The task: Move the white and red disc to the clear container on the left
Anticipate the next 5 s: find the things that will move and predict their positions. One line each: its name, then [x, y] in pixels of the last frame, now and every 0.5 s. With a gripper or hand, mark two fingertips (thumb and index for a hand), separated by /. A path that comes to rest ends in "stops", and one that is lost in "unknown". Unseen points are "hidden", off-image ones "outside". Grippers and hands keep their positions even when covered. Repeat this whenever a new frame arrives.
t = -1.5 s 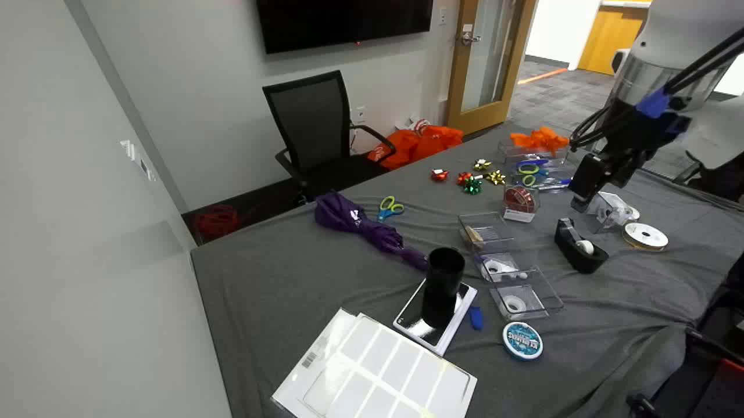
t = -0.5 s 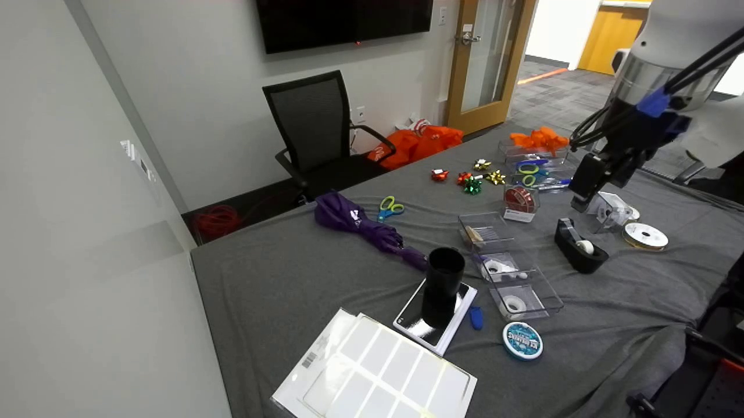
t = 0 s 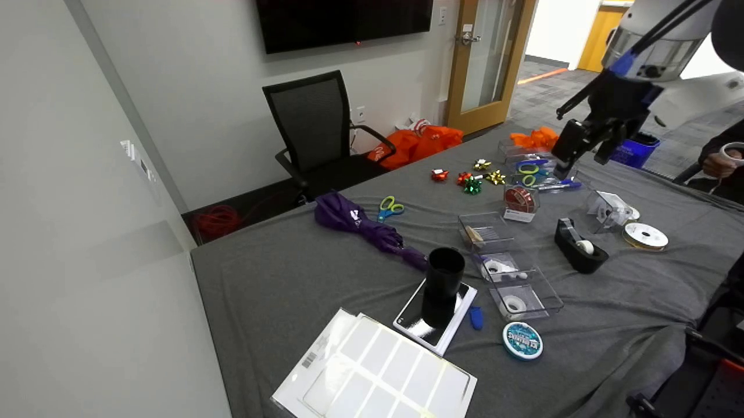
human hand: [728, 157]/[736, 165] outside outside outside [739, 158]/[743, 166] [735, 173]/[740, 182] [732, 182]/[736, 192] outside outside outside outside
gripper: [597, 159]/[561, 173] [568, 150]/[533, 159] [555, 149]/[522, 157] [557, 149]/[523, 157] [558, 145]/[529, 154] [543, 153]/[519, 160] [533, 162]/[510, 170] [528, 176]/[506, 184] [528, 182]/[505, 191] [531, 181]/[509, 191] [533, 181]/[519, 187]

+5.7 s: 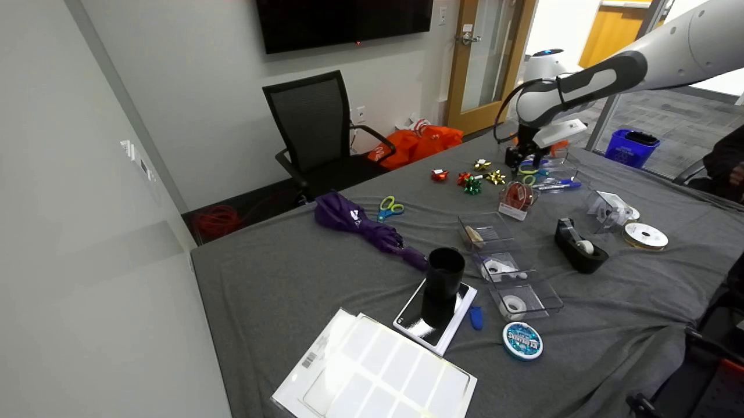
human hand: [741, 168]/[743, 176] [731, 92]/[740, 101] [734, 89]/[741, 97] [737, 88]/[742, 96] [740, 86]/[743, 95] [741, 84]/[743, 92] [741, 81]/[743, 89] outside outside outside outside
gripper: [534, 168]/[515, 175] [517, 160]/[493, 164] [519, 162]/[495, 166] [524, 181]/[500, 183] [524, 185]/[499, 185] [523, 185]/[497, 184] [525, 183]/[498, 182] [536, 185]/[509, 185] [532, 190]/[511, 190] [525, 194]/[517, 194] [525, 193]/[517, 193]

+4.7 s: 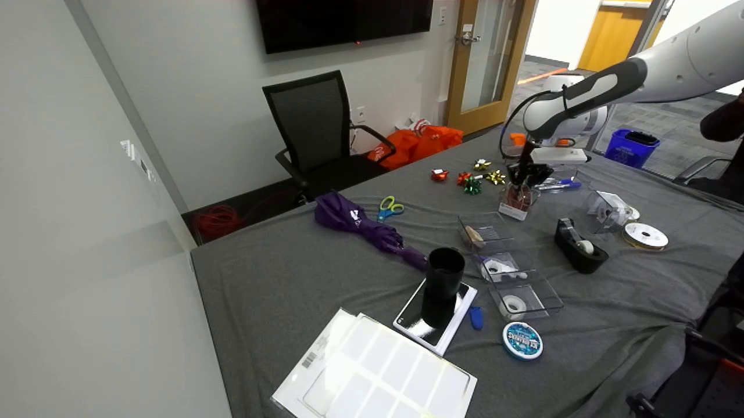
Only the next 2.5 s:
white and red ribbon disc: [518, 197] [515, 196] [512, 194] [503, 201] [492, 214] [485, 227]
gripper: [525, 194]/[517, 194] [524, 191]/[516, 191] [518, 190]/[510, 189] [513, 193]/[505, 193] [494, 208]/[486, 210] [488, 212]/[472, 215]

